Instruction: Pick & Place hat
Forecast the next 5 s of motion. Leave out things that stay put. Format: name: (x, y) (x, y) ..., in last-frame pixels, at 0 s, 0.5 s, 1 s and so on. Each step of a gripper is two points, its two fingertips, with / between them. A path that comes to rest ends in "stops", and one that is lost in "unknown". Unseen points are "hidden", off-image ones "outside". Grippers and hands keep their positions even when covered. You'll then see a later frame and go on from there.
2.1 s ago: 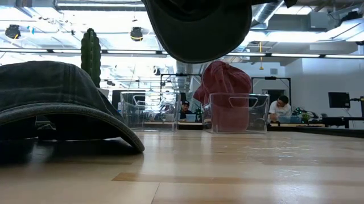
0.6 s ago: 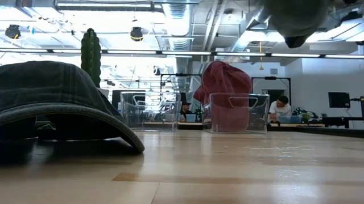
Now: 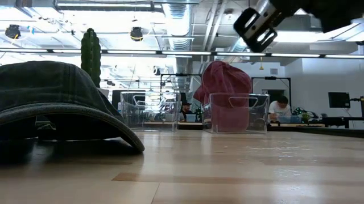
dark grey baseball cap: hidden hidden hidden hidden hidden hidden hidden hidden hidden (142, 6) (163, 12)
robot's right gripper: outside outside outside outside outside outside outside outside/(234, 6) (234, 80)/(233, 86) (246, 68)/(246, 68) (271, 42)/(271, 42)

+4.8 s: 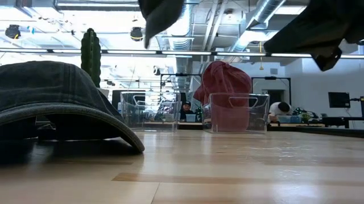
dark grey baseball cap: (161, 8) (167, 19) (169, 58) (156, 83) (157, 94) (159, 95) (161, 97) (162, 100) stops
robot's left gripper: outside (155, 3)/(155, 3) (158, 38)/(158, 38) (147, 60)/(147, 60) (146, 75)/(146, 74) (150, 72)/(151, 71) (151, 69)/(154, 68) (152, 58)/(154, 57) (142, 3)/outside outside outside
robot's right gripper: (264, 51)/(264, 51) (268, 64)/(268, 64) (250, 119)/(250, 119) (251, 119)/(251, 119) (252, 127)/(252, 127) (255, 129)/(255, 129) (255, 129)/(255, 129) (255, 130)/(255, 130) (241, 104)/(241, 104) (236, 61)/(236, 61) (221, 10)/(221, 10)

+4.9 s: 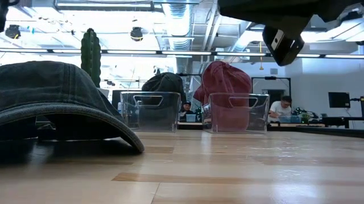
dark grey baseball cap: (55, 106) (55, 106) (55, 106) (55, 106) (55, 106) (55, 106) (55, 106) (60, 105) (70, 104) (74, 103) (78, 113)
robot's left gripper: outside outside outside (78, 41)/(71, 33) (85, 44)/(78, 39) (95, 63)/(93, 60) (73, 61)/(71, 54) (39, 101)/(39, 95) (66, 89)/(63, 80) (74, 84)/(71, 73) (83, 65)/(80, 53)
robot's right gripper: (221, 9)/(221, 9) (217, 9)/(217, 9) (221, 3)/(220, 5) outside/(220, 4) outside/(220, 4) (215, 2)/(214, 9) (214, 90)/(213, 91) (169, 56)/(169, 58) (161, 32)/(161, 33) (113, 22)/(112, 30) (96, 97)/(97, 101)

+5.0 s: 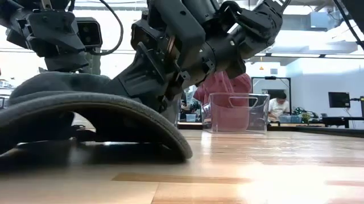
dark grey baseball cap: (78, 114) (81, 113) (89, 117) (97, 117) (98, 117) (98, 117) (99, 117) (122, 117) (123, 114) (116, 96) (165, 58)
robot's left gripper: (83, 65)/(80, 53) (75, 85)/(71, 75) (92, 90)/(90, 82) (111, 94)/(111, 88) (92, 80)/(89, 70) (40, 54)/(29, 40) (38, 97)/(26, 90) (31, 137)/(21, 133) (31, 139)/(21, 135) (32, 138)/(23, 134) (91, 90)/(88, 82)
robot's right gripper: (97, 97)/(98, 101) (97, 59)/(97, 65) (180, 84)/(177, 86) (164, 86)/(165, 87) (154, 85)/(160, 86) (148, 79)/(156, 80) (152, 88)/(160, 88) (171, 112)/(176, 110) (162, 109)/(165, 110) (159, 70)/(159, 70) outside

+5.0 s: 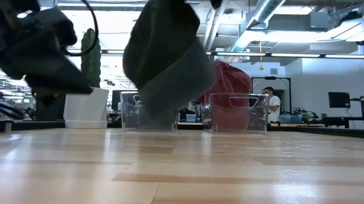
dark grey baseball cap: (166, 61) (159, 20) hidden hidden hidden (171, 0) (151, 3) (137, 5) (143, 14) (143, 20) (124, 17)
robot's left gripper: (89, 93)/(86, 86) (107, 22)/(100, 9) (135, 8)/outside outside outside outside outside outside outside (93, 6)/(91, 4) outside
robot's right gripper: (170, 2)/(170, 2) outside outside outside outside outside outside (189, 25)/(189, 25) (142, 19)/(142, 19) outside (167, 14)/(167, 14)

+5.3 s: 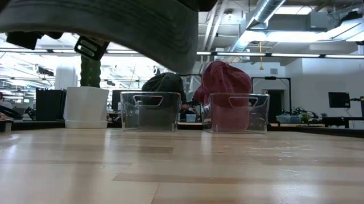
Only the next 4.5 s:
dark grey baseball cap: (111, 14) (117, 12) (128, 6) (135, 5) (141, 5) (173, 0) hidden (94, 11) (112, 2) hidden
robot's right gripper: (174, 3)/(174, 3) outside (175, 9)/(175, 9) outside outside outside outside outside outside outside

